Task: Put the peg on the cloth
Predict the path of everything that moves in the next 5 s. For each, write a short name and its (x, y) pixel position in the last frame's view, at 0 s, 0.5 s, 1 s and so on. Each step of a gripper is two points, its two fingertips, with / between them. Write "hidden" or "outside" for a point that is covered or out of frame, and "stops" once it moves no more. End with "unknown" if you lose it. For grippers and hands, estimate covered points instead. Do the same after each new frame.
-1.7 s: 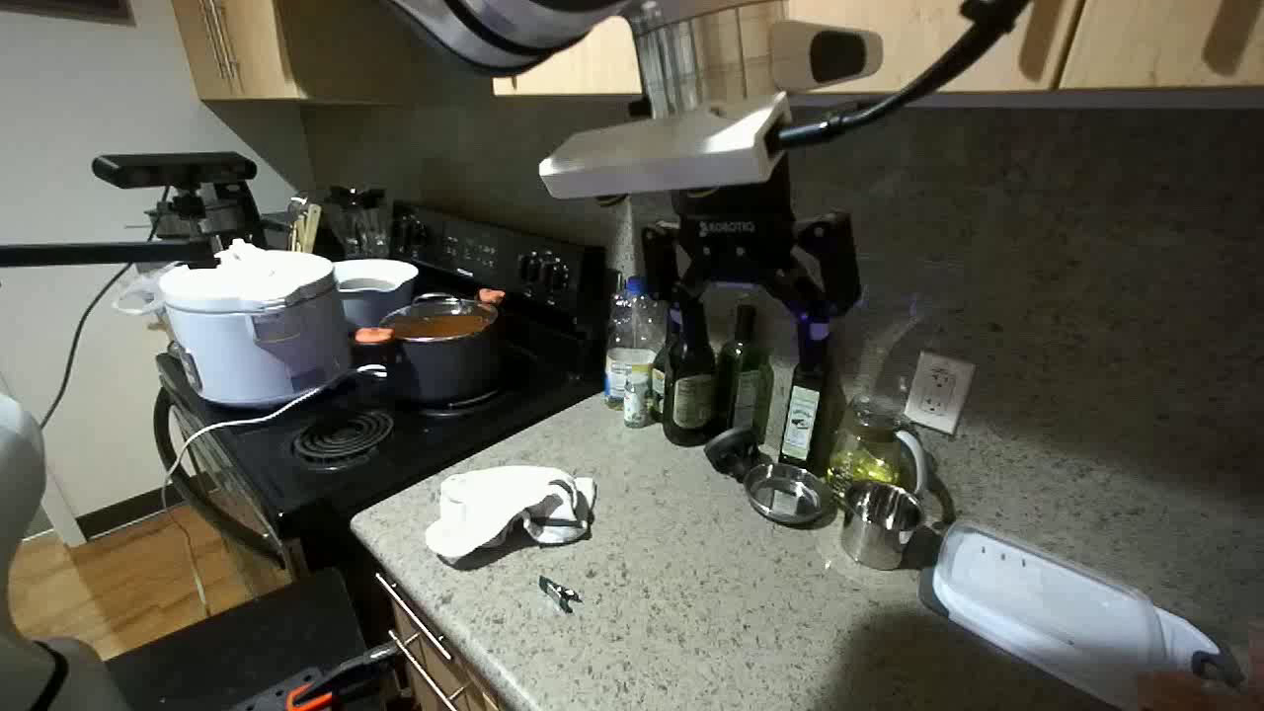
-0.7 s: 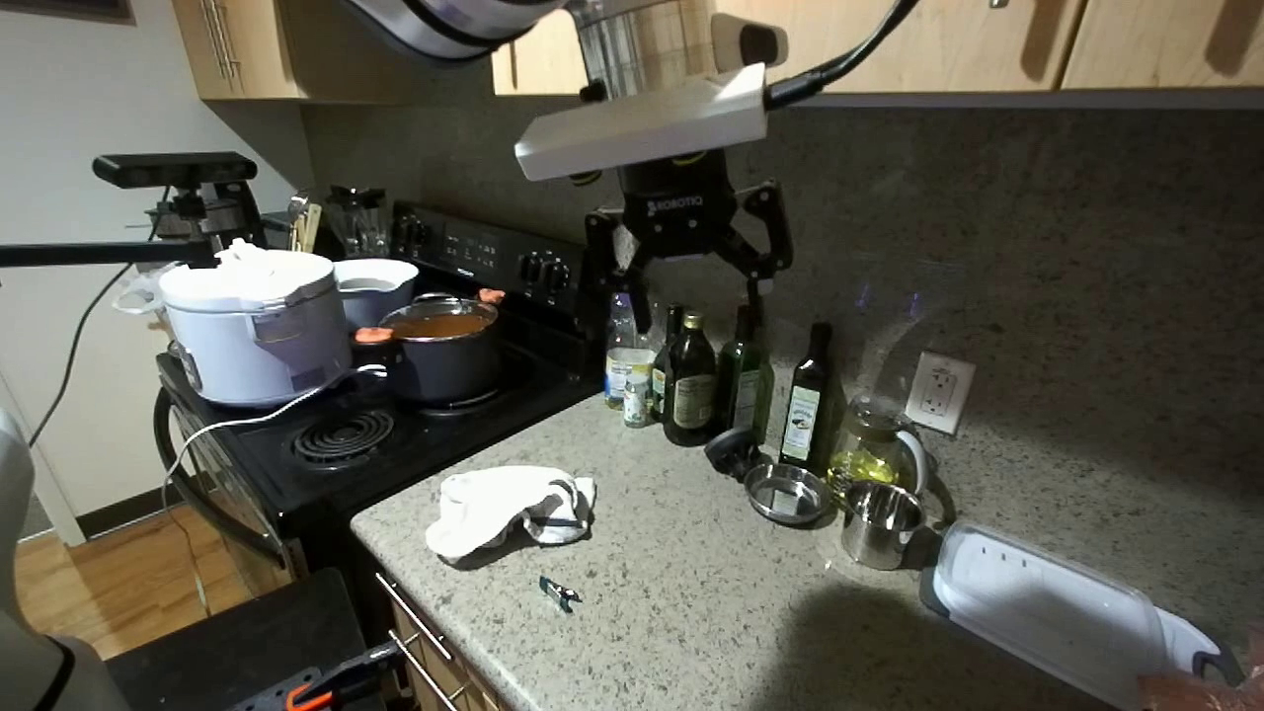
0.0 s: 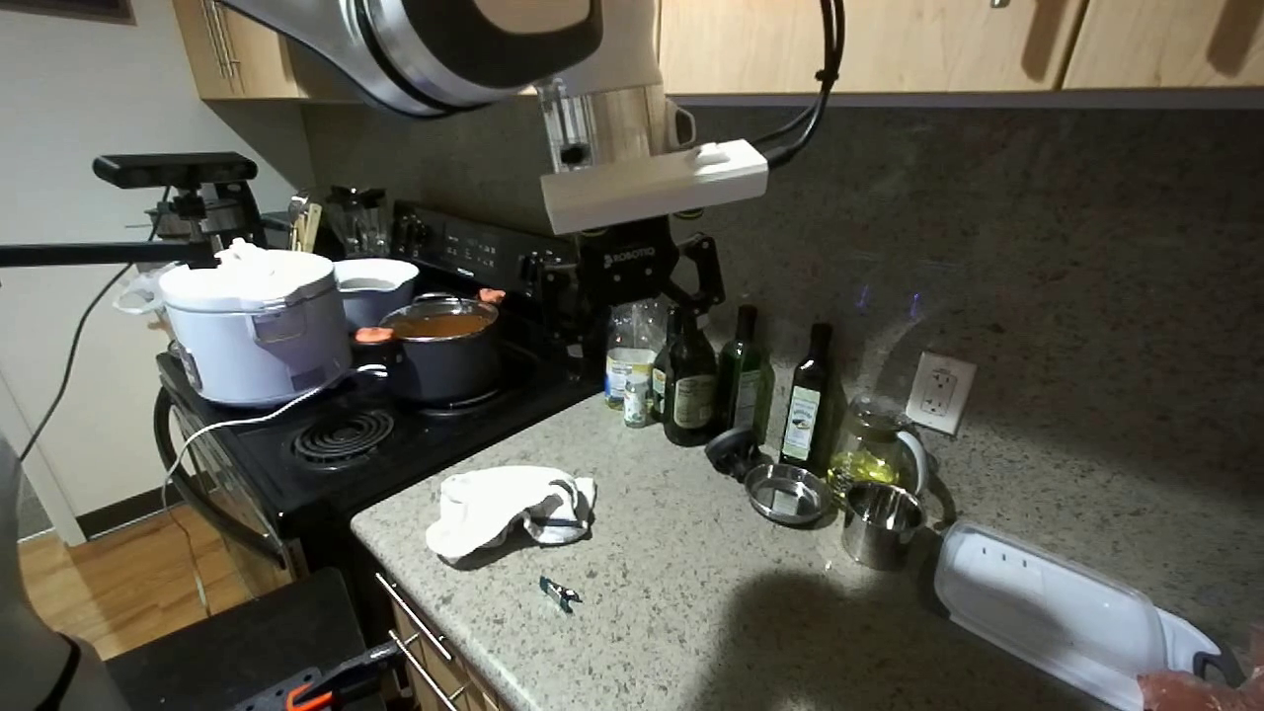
gripper: (690, 351)/(599, 374) (683, 367)/(598, 393) (673, 378)/(593, 404) (652, 412)/(583, 442) (621, 445)/(565, 477) (601, 471)/(550, 504) (598, 477)/(547, 510) (592, 501)/(540, 532) (572, 534)/(520, 567) (565, 553)/(522, 593) (577, 554)/(534, 599)

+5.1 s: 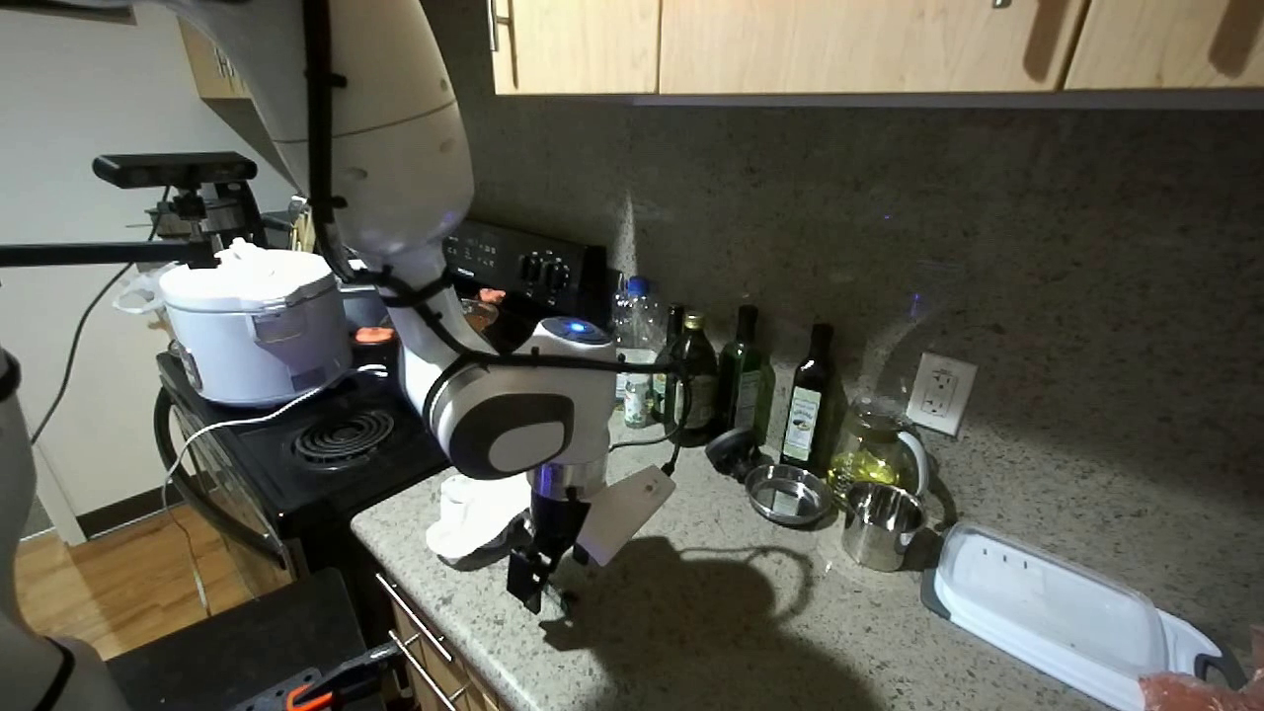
small teal and metal peg: (559, 592) (559, 592) (559, 592) (559, 594) (559, 595) (559, 596) (557, 594) (553, 591) (540, 580) (515, 561) (494, 544)
gripper: (580, 561)/(537, 606) (579, 591)/(549, 621) (572, 603)/(554, 622) (573, 598)/(545, 624) (576, 597)/(541, 622) (568, 603)/(556, 609) (567, 603)/(556, 608) (564, 598)/(554, 603) (551, 591)/(541, 596) (519, 573)/(508, 578) (506, 557)/(496, 560)

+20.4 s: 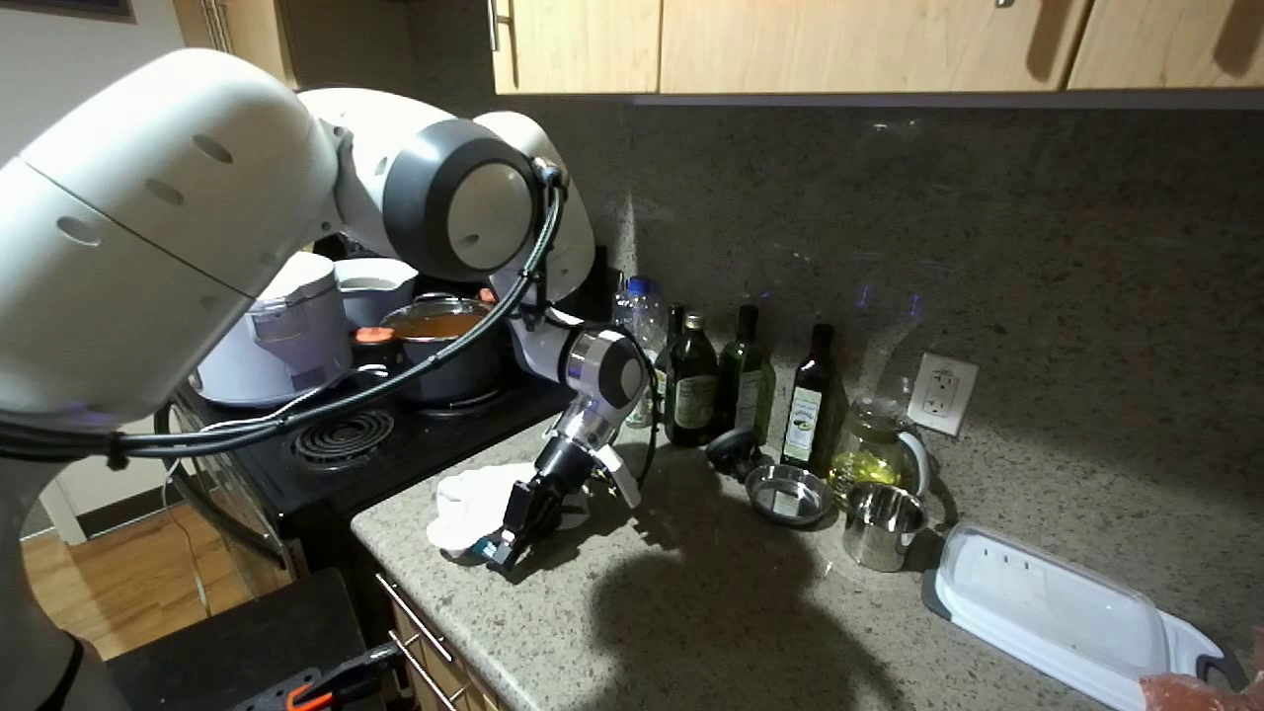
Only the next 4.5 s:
gripper: (502, 567)/(498, 564) (503, 564)/(499, 561) (504, 563)/(500, 561) (501, 563)/(497, 560) (497, 559)/(493, 556) (495, 559)/(491, 555) (493, 565)/(488, 561) (504, 555)/(499, 551) (515, 555)/(494, 537) (540, 543)/(508, 520)

